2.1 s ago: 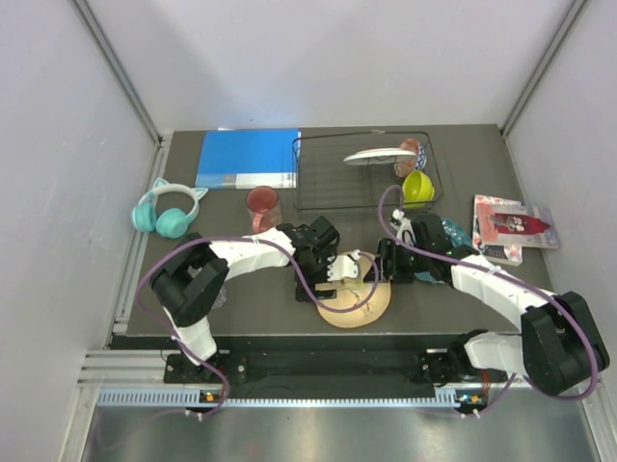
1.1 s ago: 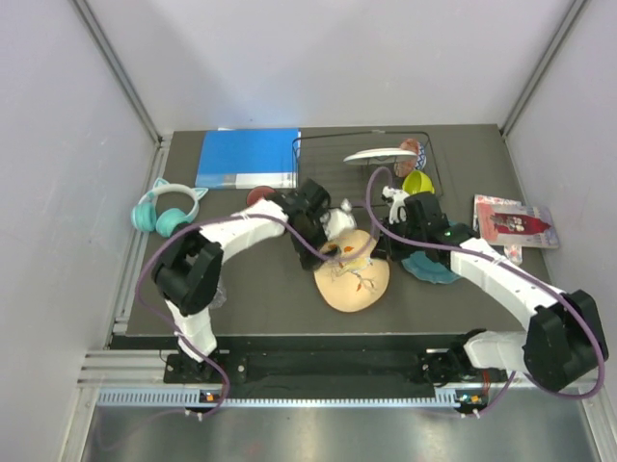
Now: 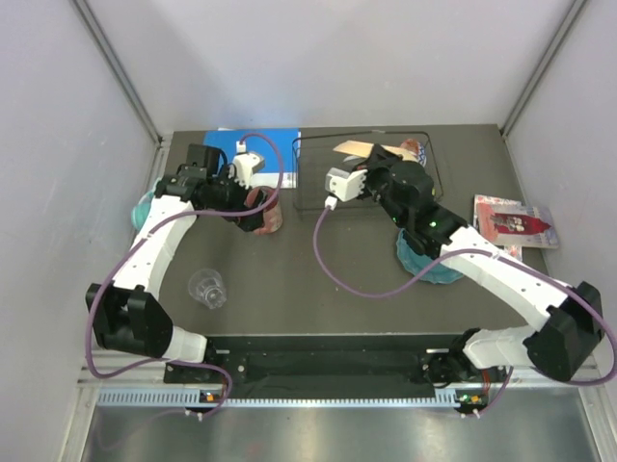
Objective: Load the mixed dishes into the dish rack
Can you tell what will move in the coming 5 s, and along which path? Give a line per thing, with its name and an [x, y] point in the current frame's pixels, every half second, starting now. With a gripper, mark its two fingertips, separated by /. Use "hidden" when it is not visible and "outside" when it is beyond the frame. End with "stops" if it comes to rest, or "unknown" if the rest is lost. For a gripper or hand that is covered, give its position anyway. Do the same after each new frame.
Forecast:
beige patterned plate: [375, 152] [375, 155] [378, 173] [387, 169] [384, 165] [385, 149] [385, 150] [386, 150] [386, 152] [387, 163] [378, 169]
black wire dish rack: [366, 173] [366, 173] [366, 173] [366, 173] [368, 169] [368, 167] [368, 167] [368, 167] [368, 167] [359, 175] [353, 178]
white plate: [380, 156] [380, 156] [380, 156] [380, 156] [380, 149] [382, 144] [381, 145] [381, 145] [381, 146] [375, 155] [368, 159]
red and blue patterned bowl: [411, 157] [411, 157] [411, 157] [411, 157] [411, 148] [411, 147] [411, 147] [411, 147] [411, 147] [405, 156] [397, 156]
robot's left gripper: [239, 207]/[263, 224] [232, 202]/[257, 215] [233, 199]/[259, 212] [232, 199]/[257, 211] [232, 201]/[257, 213] [233, 204]/[258, 215] [265, 186]/[289, 195] [309, 201]/[331, 212] [316, 200]/[335, 215] [304, 210]/[310, 218] [305, 228]/[305, 228]
robot's right gripper: [374, 146]/[374, 145] [373, 149]/[373, 148] [380, 167]/[380, 166] [391, 164]/[392, 163] [383, 160]/[383, 159] [380, 143]/[380, 142] [380, 147]/[380, 146] [387, 145]/[387, 144] [389, 148]/[389, 147] [391, 157]/[391, 157] [381, 165]/[381, 164]

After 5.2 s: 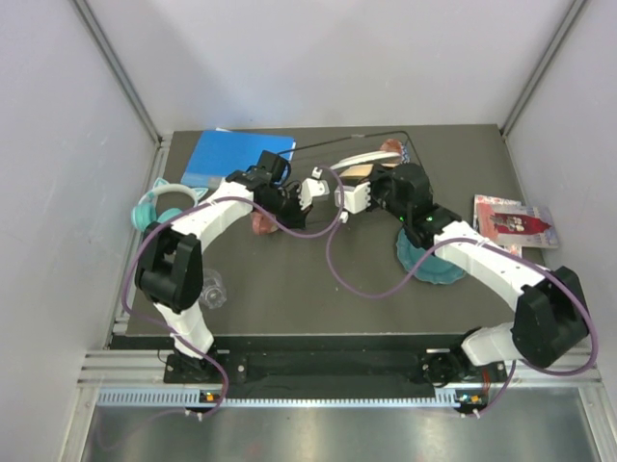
beige patterned plate: [375, 170] [372, 173] [367, 181] [365, 183] [365, 185] [364, 187] [364, 187] [365, 191] [372, 185] [377, 179] [367, 174]
robot's left gripper: [304, 228]/[304, 228] [301, 230]/[301, 230] [298, 230]/[298, 230] [298, 229]/[298, 229] [297, 229]/[297, 229] [297, 229]/[297, 229] [296, 229]/[296, 229] [295, 230]/[295, 230] [303, 226]/[303, 226] [308, 216]/[308, 216] [300, 213]/[300, 213]
robot's right gripper: [375, 166]/[375, 165] [366, 171]/[366, 170] [368, 155]/[369, 132] [397, 154]/[407, 124] [422, 161]/[451, 136] [416, 133]/[453, 125] [417, 186]/[451, 182] [422, 203]/[456, 204] [423, 209]/[458, 214] [439, 257]/[471, 273] [457, 265]/[483, 289]

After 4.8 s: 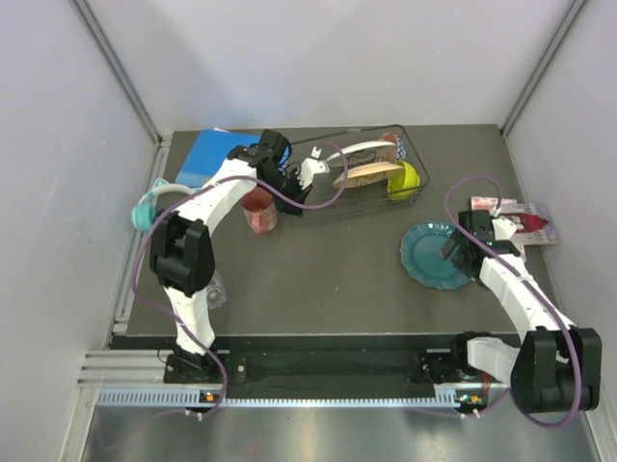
beige patterned plate: [368, 174] [364, 173] [363, 180] [364, 179] [364, 182] [364, 190] [367, 194] stops
teal scalloped plate: [439, 255] [439, 255] [427, 247] [398, 259] [369, 284] [363, 296] [359, 301] [356, 302] [352, 294] [350, 272] [361, 244]
black wire dish rack: [351, 172] [348, 173] [348, 175] [348, 175] [346, 178] [347, 184] [350, 187] stops
white plate: [361, 152] [356, 150] [357, 158] [357, 158] [359, 160] [361, 167] [363, 171] stops
lime green bowl: [404, 180] [400, 178] [399, 185] [399, 185] [398, 190] [401, 199] [404, 203] [405, 205] [405, 205] [405, 205] hidden
red and blue patterned bowl: [390, 150] [386, 149] [386, 153] [386, 153] [387, 158] [393, 166] [395, 170] stops
robot's left gripper: [302, 214]/[302, 214] [300, 214]/[300, 214] [298, 223]/[300, 227] [320, 219]/[322, 226] [321, 223]/[321, 223] [319, 230]/[319, 231] [319, 232]/[317, 261] [291, 193]/[301, 223] [268, 182]/[286, 205] [248, 175]/[270, 193] [234, 175]/[258, 188]
robot's right gripper: [450, 258]/[480, 279] [449, 262]/[472, 286] [446, 268]/[450, 273] [425, 276]/[430, 280] [398, 295]/[403, 297] [393, 308]/[399, 309] [389, 310]/[395, 311] [387, 300]/[391, 300] [377, 285]/[379, 285] [360, 248]/[361, 247] [364, 221]/[365, 220]

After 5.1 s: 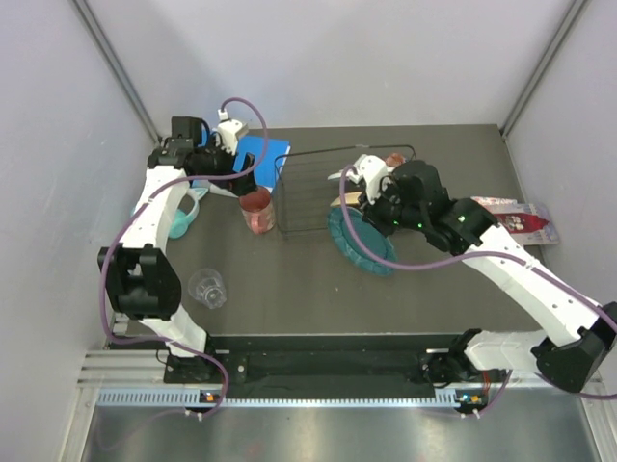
teal scalloped plate: [362, 240] [378, 224] [375, 199] [365, 192] [362, 201] [361, 206] [324, 220] [322, 220] [322, 220] [322, 220] hidden
robot's right gripper: [363, 216]/[364, 215] [367, 197]/[368, 196] [364, 179]/[364, 177] [358, 180]/[358, 178] [362, 195]/[362, 193] [373, 203]/[375, 194] [378, 200]/[379, 194] [373, 200]/[377, 190] [322, 205]/[324, 192] [314, 235]/[313, 219] [312, 226]/[312, 221]

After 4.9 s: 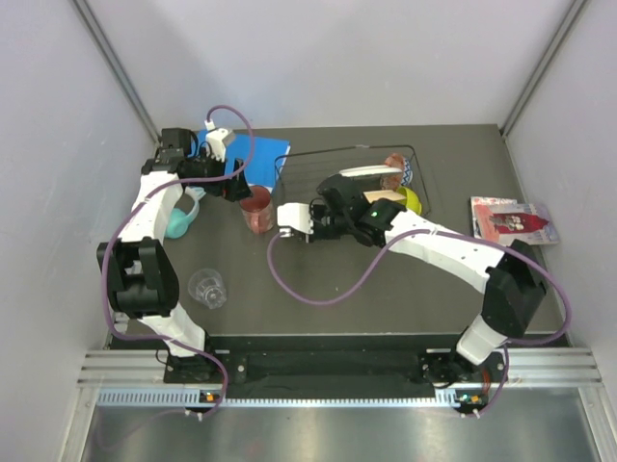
teal scalloped plate: hidden hidden hidden hidden hidden hidden hidden hidden hidden [347, 209] [359, 212]
robot's right gripper: [313, 229]/[313, 222] [308, 212]/[308, 211] [311, 220]/[311, 213] [327, 233]/[327, 213] [328, 228]/[328, 220] [329, 227]/[329, 210] [328, 219]/[328, 206] [325, 211]/[325, 207] [340, 211]/[340, 208] [346, 201]/[346, 197] [366, 207]/[366, 204]

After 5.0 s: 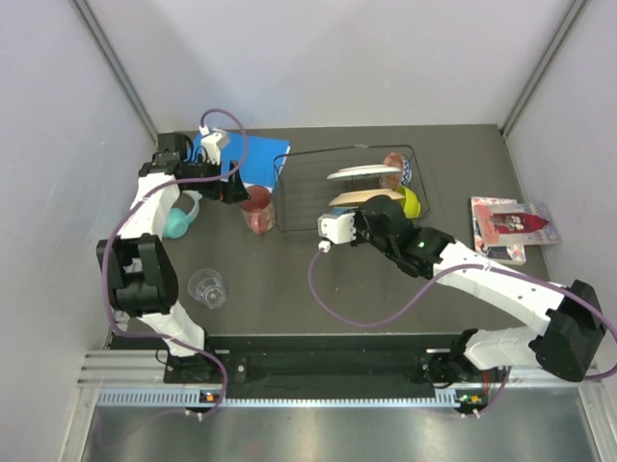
pink mug: [257, 209] [257, 209] [257, 209] [257, 209] [257, 209] [257, 209] [257, 211] [257, 216] [256, 218] [240, 162] [268, 90]
robot's left gripper: [228, 191]/[250, 197] [229, 192]/[250, 197] [229, 192]/[250, 197] [229, 192]/[250, 197] [229, 192]/[251, 197] [227, 186]/[248, 191] [234, 202]/[249, 205] [248, 205]/[249, 206] [250, 211]/[251, 212] [222, 146]/[224, 146] [253, 86]/[254, 85]
robot's right gripper: [367, 206]/[367, 203] [375, 203]/[375, 200] [372, 206]/[372, 202] [371, 206]/[375, 190] [382, 209]/[393, 184] [388, 219]/[409, 186] [382, 198]/[420, 178] [403, 187]/[443, 186] [397, 192]/[435, 192] [357, 165]/[387, 164] [306, 137]/[309, 137]

